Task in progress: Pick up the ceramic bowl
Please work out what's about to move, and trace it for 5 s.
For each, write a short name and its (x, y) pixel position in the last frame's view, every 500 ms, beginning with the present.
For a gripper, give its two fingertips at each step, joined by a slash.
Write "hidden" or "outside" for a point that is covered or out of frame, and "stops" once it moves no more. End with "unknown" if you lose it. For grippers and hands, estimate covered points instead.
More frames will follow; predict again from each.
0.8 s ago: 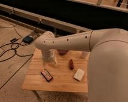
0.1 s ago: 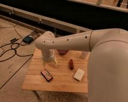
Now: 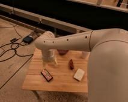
robot's right gripper: (44, 67)/(57, 66) (44, 67)/(57, 66) (44, 67)/(57, 66) (44, 67)/(57, 66) (47, 66)/(59, 64) (52, 60)/(62, 58) (56, 56)/(65, 53) (57, 54)/(66, 52) (59, 53)/(69, 51) (62, 52)/(71, 51) (64, 52)/(73, 52)

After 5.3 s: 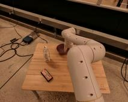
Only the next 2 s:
dark purple ceramic bowl: (63, 49) (63, 49) (62, 50) (61, 51) (58, 53)
robot's right gripper: (64, 52)/(73, 53) (64, 53)/(70, 53) (67, 53)/(68, 54) (65, 54)/(65, 54) (64, 53)/(65, 54)

